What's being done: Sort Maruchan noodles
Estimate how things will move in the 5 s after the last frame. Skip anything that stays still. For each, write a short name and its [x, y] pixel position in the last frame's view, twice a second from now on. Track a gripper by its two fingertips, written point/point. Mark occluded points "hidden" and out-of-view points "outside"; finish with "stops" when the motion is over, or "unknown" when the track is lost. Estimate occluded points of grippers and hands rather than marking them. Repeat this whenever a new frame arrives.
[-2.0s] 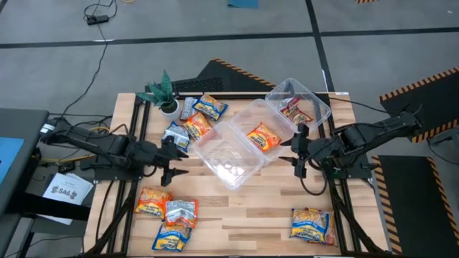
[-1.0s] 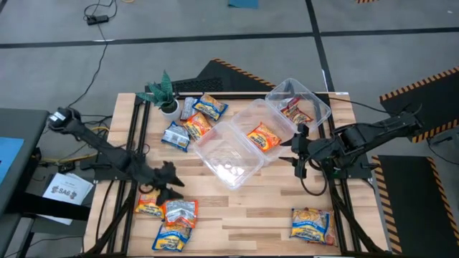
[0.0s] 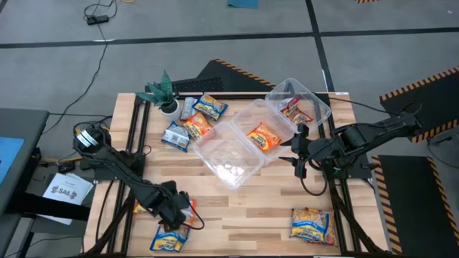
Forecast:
orange noodle packet: [179, 212] [181, 207] [185, 182] [207, 149] [231, 130] [251, 118] [260, 120] [260, 133] [260, 138] stops
robot's left gripper: [178, 202]/[179, 215] [181, 206]/[181, 206] [186, 181]/[186, 181] [207, 145]/[207, 145] [227, 126]/[227, 126] [252, 113]/[252, 113] [257, 109]/[257, 113] [256, 109]/[256, 122] [234, 111]/[233, 126] [199, 145]/[196, 161] [197, 148]/[194, 165]

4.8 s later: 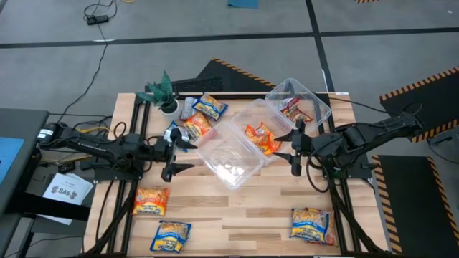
blue noodle packet: [310, 225] [310, 225] [310, 225] [310, 225] [298, 222] [284, 219] [269, 216] [249, 185] [231, 157] [229, 163] [229, 163]
robot's left gripper: [197, 148]/[194, 165] [198, 149]/[195, 165] [198, 149]/[195, 165] [198, 149]/[195, 165] [198, 149]/[195, 165] [198, 148]/[195, 165] [197, 148]/[194, 165] [197, 146]/[194, 163] [196, 143]/[195, 161] [187, 122]/[196, 131] [167, 126]/[179, 129]
robot's right gripper: [273, 153]/[275, 140] [284, 169]/[285, 158] [310, 203]/[314, 193] [309, 223]/[311, 211] [309, 224]/[311, 212] [307, 217]/[307, 216] [275, 214]/[275, 214] [239, 150]/[239, 150] [234, 154]/[235, 147] [250, 150]/[252, 135] [252, 149]/[256, 134]

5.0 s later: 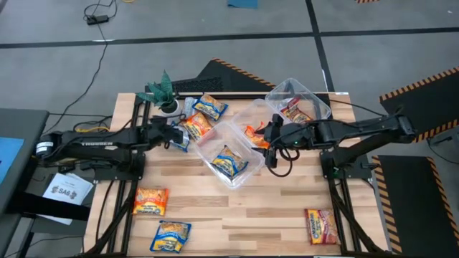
blue noodle packet: [176, 137] [176, 137] [175, 137] [176, 136] [178, 134] [180, 135] [181, 146] stops
robot's left gripper: [167, 126]/[179, 129] [169, 131]/[181, 134] [169, 135]/[176, 137] [176, 136]/[176, 136] [176, 134]/[176, 134] [177, 125]/[177, 125] [184, 120]/[184, 120] [178, 134]/[179, 135] [171, 143]/[180, 147] [174, 145]/[184, 147] [173, 146]/[181, 148]

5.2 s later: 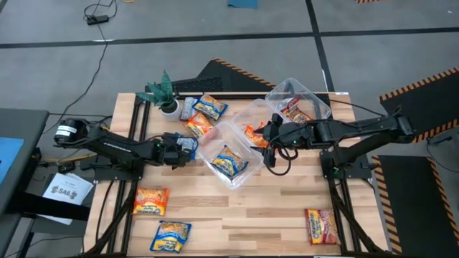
blue noodle packet: [182, 147] [177, 144] [176, 139] [195, 132] [222, 150] [224, 156] [226, 161] stops
robot's left gripper: [176, 148]/[177, 148] [171, 148]/[171, 148] [170, 134]/[170, 134] [194, 124]/[194, 124] [221, 142]/[221, 142] [226, 139]/[227, 143] [210, 140]/[212, 152] [201, 141]/[202, 153] [202, 142]/[202, 154] [200, 176]/[198, 186] [182, 223]/[184, 236]
robot's right gripper: [251, 148]/[255, 133] [251, 148]/[255, 133] [251, 147]/[255, 133] [249, 145]/[252, 130] [254, 143]/[257, 127] [257, 141]/[260, 125] [258, 142]/[261, 126] stops

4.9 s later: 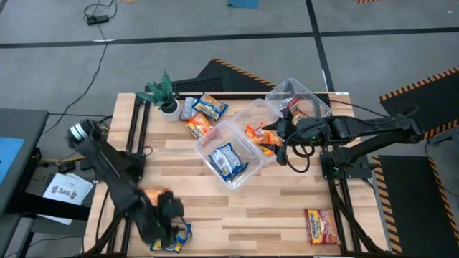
blue noodle packet: [171, 237] [171, 236] [171, 235] [168, 229] [183, 231] [182, 232] [181, 233] [181, 232] [181, 232] [177, 230] [176, 225]
robot's left gripper: [185, 217]/[186, 229] [174, 230]/[178, 243] [166, 227]/[172, 237] [163, 223]/[166, 226] [176, 226]/[176, 226] [185, 210]/[185, 210] [180, 217]/[181, 221] [180, 220]/[190, 236] [176, 222]/[188, 237] [174, 222]/[185, 236] [176, 222]/[176, 223]

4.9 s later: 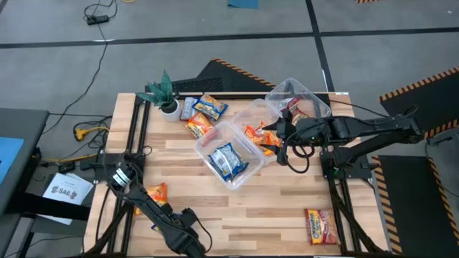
blue noodle packet: [172, 227] [192, 211] [204, 171] [217, 142] [225, 144] [230, 168] stops
robot's left gripper: [175, 223]/[176, 224] [197, 210]/[197, 212] [206, 168]/[207, 170] [224, 138]/[224, 140] [224, 132]/[226, 143] [218, 134]/[221, 147] [217, 141]/[218, 155] [196, 137]/[196, 152] stops
robot's right gripper: [260, 145]/[263, 129] [260, 145]/[263, 129] [260, 145]/[263, 129] [260, 145]/[263, 129] [260, 145]/[263, 129] [260, 145]/[263, 129] [261, 145]/[264, 130] [270, 144]/[274, 131] [297, 191]/[301, 180] [324, 227]/[330, 214] [319, 227]/[321, 212]

